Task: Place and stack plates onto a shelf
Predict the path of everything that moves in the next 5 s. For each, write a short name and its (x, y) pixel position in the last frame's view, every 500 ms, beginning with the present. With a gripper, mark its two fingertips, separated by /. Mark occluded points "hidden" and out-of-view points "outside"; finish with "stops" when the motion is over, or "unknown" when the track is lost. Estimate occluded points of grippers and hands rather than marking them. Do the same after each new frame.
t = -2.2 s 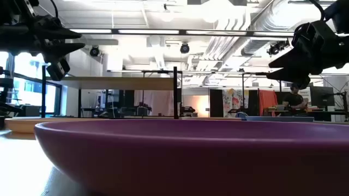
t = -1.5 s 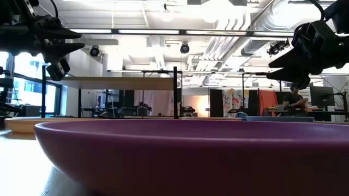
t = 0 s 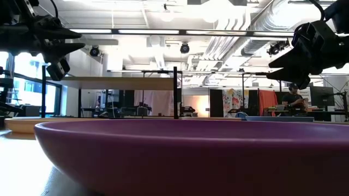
robot's left gripper: (84, 45)/(81, 38) (85, 46)/(83, 39) (87, 46)/(85, 39) (93, 48)/(92, 41) (93, 50)/(93, 43) (93, 33)/(92, 27) outside outside outside outside outside
robot's right gripper: (268, 68)/(267, 77) (268, 68)/(267, 77) (268, 68)/(267, 77) (268, 68)/(267, 78) (265, 68)/(266, 78) (263, 60)/(263, 70) outside/(267, 12) outside/(272, 6) (262, 11)/(267, 13) (266, 45)/(271, 47) (275, 85)/(280, 85)

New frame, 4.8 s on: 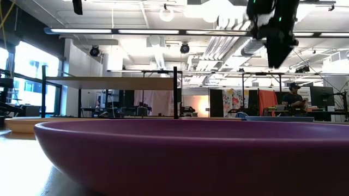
blue plate: (280, 121) (280, 121) (280, 121) (280, 121) (280, 121) (280, 119) (280, 115) (278, 102) (268, 84) (249, 54) (242, 40)
robot's right gripper: (271, 70)/(277, 70) (279, 102)/(283, 101) (276, 115)/(278, 114) (276, 126)/(278, 122) (277, 125)/(278, 123) (281, 123)/(281, 123) (278, 113)/(278, 113) (271, 100)/(271, 100) (262, 75)/(262, 75) (244, 42)/(244, 42) (237, 27)/(237, 27)

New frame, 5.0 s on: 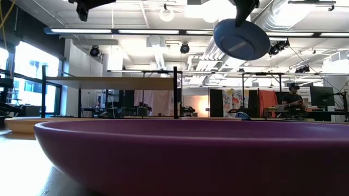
blue plate: (242, 40) (221, 29) (200, 16) (183, 15) (168, 24) (154, 35) (142, 50) (143, 58) (145, 64) (146, 68) (146, 72)
robot's left gripper: outside (119, 11)/(120, 2) (123, 21)/(125, 10) (126, 24)/(128, 12) (128, 11)/outside outside outside outside stops
robot's right gripper: (237, 27)/(237, 27) (223, 19)/(223, 19) outside (195, 5)/(195, 5) (176, 19)/(176, 19) (160, 34)/(160, 34) (150, 49)/(150, 49) (155, 60)/(155, 60) (157, 68)/(157, 68) stops

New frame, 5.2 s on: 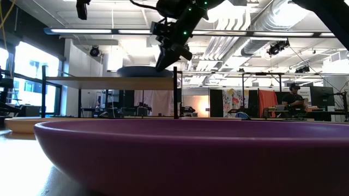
robot's left gripper: outside outside (114, 2)/outside (93, 20)/(89, 3) (53, 44)/(44, 26) (6, 79)/outside outside outside outside outside outside
robot's right gripper: (158, 71)/(157, 70) (160, 68)/(159, 67) (173, 55)/(172, 55) (189, 50)/(188, 50) (189, 48)/(189, 48) stops

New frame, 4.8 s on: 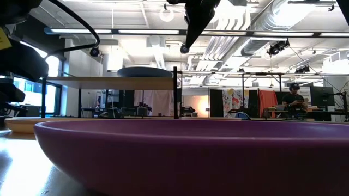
dark green plate: hidden hidden hidden (19, 70) (80, 53) (120, 55) (132, 51) (144, 47) (146, 48) (146, 48) (150, 48)
robot's left gripper: outside outside outside outside (61, 83)/(61, 83) (96, 68)/(96, 68) (109, 61)/(109, 61) (113, 59)/(113, 59) (113, 58)/(113, 58) (114, 57)/(115, 56) (118, 52)/(123, 45)
robot's right gripper: (188, 47)/(188, 48) (188, 47)/(188, 48) (189, 47)/(188, 48) (174, 36)/(179, 43) (166, 35)/(172, 42) (166, 35)/(172, 42) (170, 39)/(176, 45) (172, 42)/(174, 43) stops

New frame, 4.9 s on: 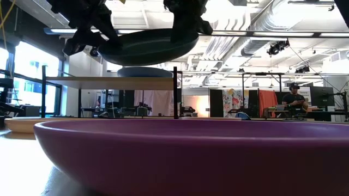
dark green plate: (148, 47) (155, 50) (155, 50) (153, 50) (146, 48) (147, 51) (152, 50) (160, 44) (168, 43) (165, 46) (153, 50)
robot's left gripper: (119, 53)/(123, 47) (117, 40)/(120, 33) (115, 33)/(118, 26) (112, 25)/(114, 18) (111, 22)/(113, 16) (111, 22)/(113, 16) (111, 23)/(113, 17) (113, 15)/(116, 10) stops
robot's right gripper: (174, 42)/(174, 42) (178, 45)/(178, 45) (178, 45)/(178, 45) (178, 45)/(178, 45) (172, 44)/(172, 44) (171, 47)/(171, 47) (175, 50)/(175, 50) (178, 41)/(178, 41) (184, 41)/(184, 41) (185, 44)/(185, 44) (177, 47)/(177, 47)

